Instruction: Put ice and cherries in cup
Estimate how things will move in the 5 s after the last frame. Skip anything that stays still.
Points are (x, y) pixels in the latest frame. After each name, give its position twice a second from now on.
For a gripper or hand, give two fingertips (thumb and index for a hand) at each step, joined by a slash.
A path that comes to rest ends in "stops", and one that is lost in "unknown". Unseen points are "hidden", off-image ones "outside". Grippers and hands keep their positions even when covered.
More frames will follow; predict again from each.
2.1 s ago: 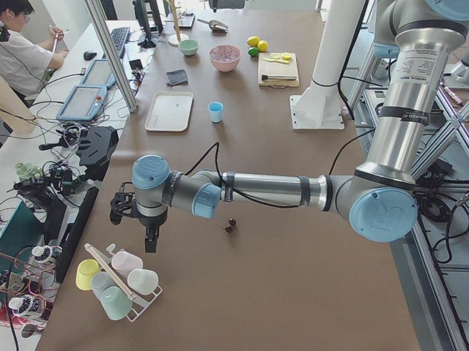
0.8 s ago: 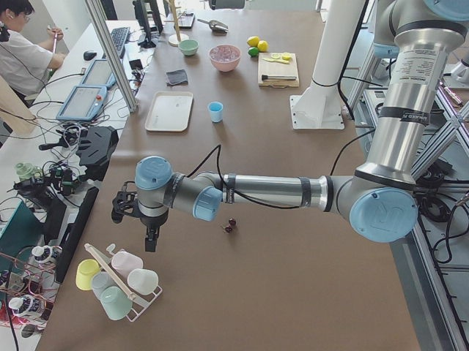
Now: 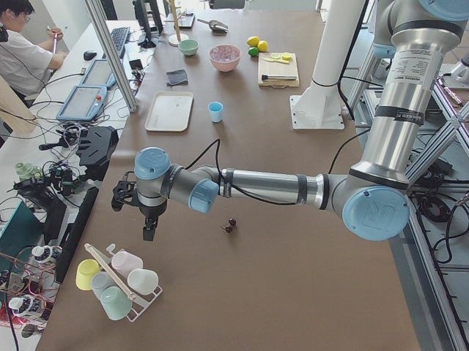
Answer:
clear ice cube: (229, 59) (229, 59) (229, 59) (229, 59) (229, 59) (229, 59) (229, 59) (229, 59) (229, 59) (224, 56) (217, 53)
robot's left gripper: (152, 239)/(158, 214) (148, 229)/(155, 205) (147, 228)/(155, 204) (147, 227)/(155, 204) (146, 227)/(155, 203) (146, 227)/(155, 204) (146, 227)/(155, 203) (145, 226)/(155, 202) (146, 227)/(155, 203) (148, 226)/(157, 203) (152, 219)/(162, 196)
robot's right gripper: (212, 7)/(212, 1) (209, 14)/(208, 8) (214, 36)/(213, 30) (223, 52)/(221, 45) (227, 58)/(225, 52) (229, 60)/(227, 54) (229, 61)/(228, 55) (230, 62)/(229, 56) (230, 63)/(230, 60) (225, 56)/(225, 54) (215, 47)/(216, 45)

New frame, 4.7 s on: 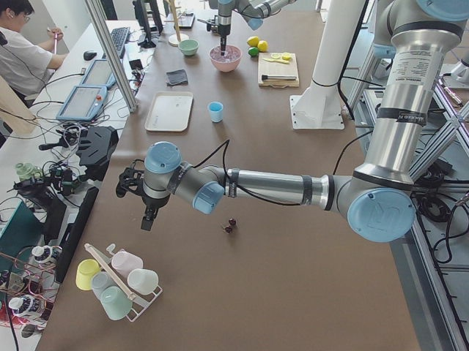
clear ice cube: (223, 55) (215, 53) (212, 62) (212, 77) (212, 90) hidden hidden hidden hidden hidden hidden
hand on the left: (54, 33)/(48, 29) (54, 33)/(48, 29) (53, 34)/(47, 30) (51, 36)/(45, 31) (49, 37)/(44, 31) outside outside (59, 41)/(53, 40) (60, 39)/(55, 38) (62, 39)/(58, 38) (65, 41)/(61, 40)
robot's left gripper: (149, 225)/(158, 202) (154, 215)/(164, 193) (158, 206)/(169, 186) (159, 203)/(170, 182) (162, 198)/(173, 177) (166, 198)/(176, 178) (167, 199)/(177, 179) (167, 198)/(178, 178) (166, 195)/(177, 175) (167, 191)/(178, 172) (168, 191)/(179, 171)
robot's right gripper: (221, 52)/(221, 50) (213, 48)/(213, 46) (214, 62)/(215, 60) (219, 78)/(220, 76) (210, 90)/(210, 88) (206, 96)/(206, 94) (208, 100)/(208, 98) (207, 92)/(207, 86) (204, 70)/(204, 65) (206, 51)/(208, 45) (214, 53)/(216, 44)

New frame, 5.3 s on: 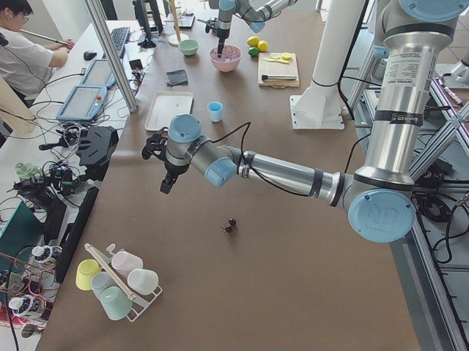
robot's left gripper: (168, 190)/(179, 170) (167, 188)/(179, 169) (167, 187)/(179, 167) (166, 187)/(178, 168) (166, 187)/(178, 168) (167, 186)/(179, 166) (169, 179)/(181, 160) (173, 176)/(184, 157) (174, 174)/(186, 155) stops
robot's right gripper: (219, 56)/(221, 47) (224, 60)/(225, 54) (226, 62)/(227, 57) (227, 61)/(228, 56) (227, 60)/(227, 57) (220, 49)/(220, 46) (210, 49)/(211, 47) (208, 64)/(209, 61) (206, 79)/(207, 76) (207, 89)/(207, 86) (210, 96)/(210, 93)

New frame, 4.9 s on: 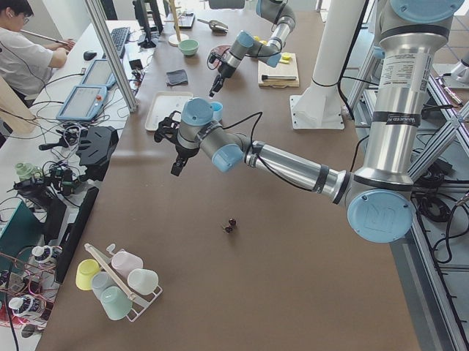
hand on the right: (64, 50)/(68, 50) (64, 50)/(68, 50) (64, 50)/(68, 50) (68, 43)/(74, 43) (76, 36)/(83, 35) (81, 37)/(88, 34) stops
robot's right gripper: (210, 95)/(210, 93) (213, 99)/(213, 97) (215, 100)/(214, 96) (213, 93)/(212, 87) (217, 68)/(216, 61) (217, 59)/(218, 51) (218, 55)/(220, 45) (224, 55)/(226, 45) (229, 57)/(230, 47) (232, 58)/(233, 52) (234, 58)/(235, 53)

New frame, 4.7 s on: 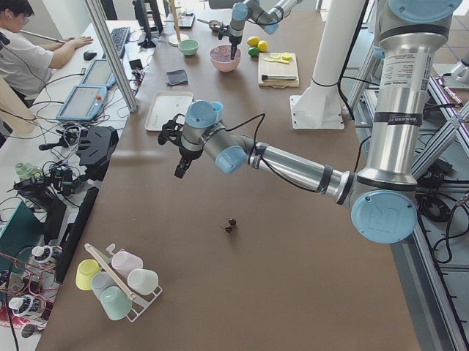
robot's left gripper: (181, 175)/(192, 156) (179, 174)/(190, 156) (180, 174)/(191, 155) (181, 173)/(192, 155) (182, 171)/(194, 153) (184, 167)/(196, 150) (186, 162)/(197, 144) stops
robot's right gripper: (232, 58)/(233, 53) (234, 58)/(235, 53) (234, 59)/(235, 55) (229, 55)/(230, 52) (215, 51)/(216, 48) (207, 55)/(207, 53) (207, 65)/(207, 63) (207, 85)/(207, 82) (206, 97)/(206, 94) (207, 103)/(207, 100) (211, 103)/(211, 100)

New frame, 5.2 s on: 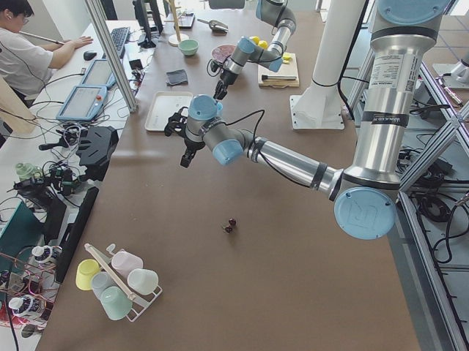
robot's left gripper: (187, 164)/(197, 147) (187, 164)/(197, 146) (185, 169)/(195, 152) (186, 179)/(197, 162) (188, 204)/(200, 186) (196, 230)/(205, 210) (204, 231)/(214, 212) (215, 232)/(225, 214) (223, 234)/(232, 217) (224, 236)/(232, 221) (226, 234)/(231, 225)
robot's right gripper: (214, 103)/(213, 100) (216, 92)/(214, 85) (205, 62)/(204, 55) (201, 33)/(199, 26) (207, 20)/(206, 12) (213, 11)/(211, 3) (214, 10)/(212, 2) stops

